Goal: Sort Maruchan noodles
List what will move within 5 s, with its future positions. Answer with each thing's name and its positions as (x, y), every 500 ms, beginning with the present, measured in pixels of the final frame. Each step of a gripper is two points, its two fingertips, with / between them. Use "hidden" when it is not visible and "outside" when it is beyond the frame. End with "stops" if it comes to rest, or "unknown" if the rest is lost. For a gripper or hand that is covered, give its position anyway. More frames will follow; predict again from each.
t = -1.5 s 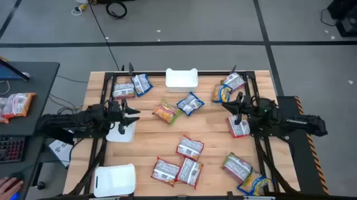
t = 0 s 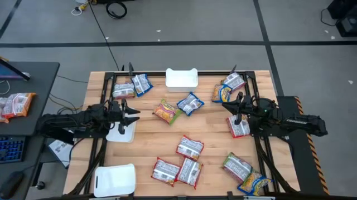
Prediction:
robot's left gripper: (141, 112)/(140, 118) (141, 112)/(140, 118) (141, 112)/(140, 118) (141, 112)/(140, 118) (141, 112)/(140, 118) (141, 112)/(140, 118) (131, 97)/(131, 103) (130, 97)/(131, 103) (134, 116)/(132, 122) (139, 121)/(137, 127) (141, 121)/(140, 127)
robot's right gripper: (221, 104)/(222, 103) (221, 104)/(222, 103) (221, 104)/(222, 103) (221, 104)/(222, 103) (221, 104)/(222, 103) (227, 96)/(227, 95) (222, 97)/(222, 96) (221, 98)/(228, 96) (220, 94)/(230, 96) (220, 95)/(227, 100) (220, 92)/(224, 95)

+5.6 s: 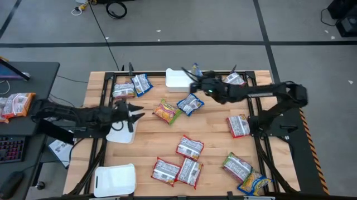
blue noodle packet: (197, 73) (178, 71) (172, 74) (170, 76) stops
robot's left gripper: (144, 107)/(146, 113) (147, 107)/(149, 112) (147, 107)/(149, 112) (146, 102)/(149, 106) (151, 98)/(155, 103) (163, 99)/(166, 105) (160, 92)/(163, 97) (166, 93)/(168, 99) (167, 92)/(169, 98) (166, 91)/(169, 97) (163, 85)/(166, 92)
robot's right gripper: (196, 76)/(196, 76) (178, 71)/(178, 71) (171, 77)/(172, 77) (169, 80)/(170, 80) (171, 79)/(171, 79) (166, 80)/(167, 79) (168, 80)/(169, 80) (168, 81)/(169, 81) (166, 81)/(169, 81) (170, 80)/(170, 80) (168, 83)/(169, 83)

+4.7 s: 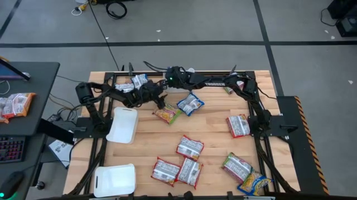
blue noodle packet: (190, 104) (190, 104) (190, 104) (190, 104) (190, 104) (190, 104) (190, 104) (189, 107) (187, 113) hidden (206, 122)
robot's left gripper: (164, 88)/(168, 94) (163, 85)/(165, 92) (166, 83)/(169, 90) (164, 82)/(167, 89) (157, 87)/(161, 93) (155, 111)/(157, 118) (152, 127)/(153, 136) (152, 129)/(152, 138) (153, 129)/(153, 138) (148, 135)/(148, 143) (147, 135)/(147, 143)
robot's right gripper: (167, 82)/(167, 82) (172, 85)/(172, 85) (171, 82)/(172, 82) (169, 78)/(172, 77) (168, 77)/(173, 73) (191, 111)/(192, 105) (198, 114)/(196, 108) (193, 112)/(192, 106) (189, 118)/(189, 118) (188, 132)/(188, 132) (218, 121)/(216, 119)

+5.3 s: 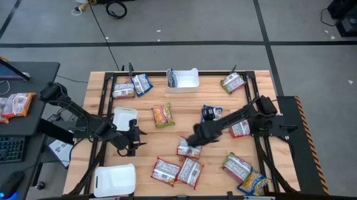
blue noodle packet: (211, 116) (211, 116) (211, 117) (211, 117) (211, 117) (213, 117) (204, 109) (195, 100) (186, 91) (182, 81) (180, 77)
robot's left gripper: (147, 135)/(147, 143) (147, 136)/(147, 144) (147, 136)/(147, 145) (147, 135)/(147, 143) (149, 136)/(148, 145) (152, 140)/(150, 149) (152, 140)/(150, 149) (152, 130)/(153, 139) (153, 106)/(156, 114) (157, 92)/(161, 101) (161, 90)/(165, 99)
robot's right gripper: (210, 122)/(209, 116) (197, 124)/(202, 119) (222, 133)/(225, 127) (204, 125)/(208, 120) (209, 133)/(213, 128) (209, 131)/(212, 123) (210, 127)/(212, 121) (206, 124)/(206, 124) (188, 92)/(188, 92) (184, 73)/(184, 73) (181, 74)/(181, 74)

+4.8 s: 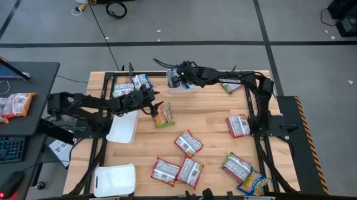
blue noodle packet: (142, 84) (142, 84) (142, 84) (142, 84) (142, 84) (142, 84) (142, 84) (141, 85) (144, 94) (153, 118) (162, 141)
green and yellow noodle packet: (163, 116) (163, 116) (163, 116) (163, 116) (163, 116) (163, 116) (163, 116) (163, 116) (166, 120) (173, 131) (180, 143)
red noodle packet: (189, 143) (189, 143) (189, 143) (189, 143) (189, 143) (189, 143) (189, 143) (189, 143) (191, 145) (197, 150) (203, 155)
robot's left gripper: (160, 92)/(164, 101) (162, 88)/(166, 97) (162, 89)/(166, 97) (162, 89)/(167, 96) (163, 88)/(167, 96) (165, 92)/(169, 100) (148, 87)/(154, 94) (145, 82)/(153, 86) (146, 91)/(151, 94) (158, 121)/(160, 125) (167, 142)/(166, 147)
robot's right gripper: (181, 75)/(182, 75) (179, 75)/(179, 75) (174, 71)/(174, 71) (175, 77)/(175, 76) (172, 78)/(176, 77) (175, 71)/(181, 70) (172, 95)/(177, 91) (169, 113)/(173, 108) (169, 125)/(173, 118) (171, 132)/(173, 124) (174, 140)/(174, 133)

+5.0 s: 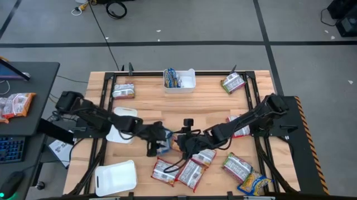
blue noodle packet: (162, 141) (164, 143) (166, 146) (163, 147) (164, 146) (174, 136) (182, 106) (184, 80) (186, 74) (189, 75) (190, 77)
green and yellow noodle packet: (180, 143) (181, 142) (183, 141) (181, 147) (179, 151) stops
robot's left gripper: (167, 142)/(166, 147) (155, 139)/(154, 145) (150, 144)/(149, 150) (154, 143)/(154, 149) (164, 142)/(163, 147) (165, 137)/(165, 143) (159, 117)/(160, 122) (154, 91)/(157, 95) (157, 86)/(160, 90) (158, 85)/(161, 89) (160, 87)/(163, 92)
robot's right gripper: (174, 140)/(174, 133) (172, 147)/(170, 140) (184, 144)/(177, 139) (177, 145)/(170, 141) (163, 147)/(163, 147) (171, 138)/(171, 138) (185, 109)/(185, 109) (192, 74)/(193, 74) (188, 69)/(188, 69) (189, 70)/(189, 70) (194, 75)/(194, 75)

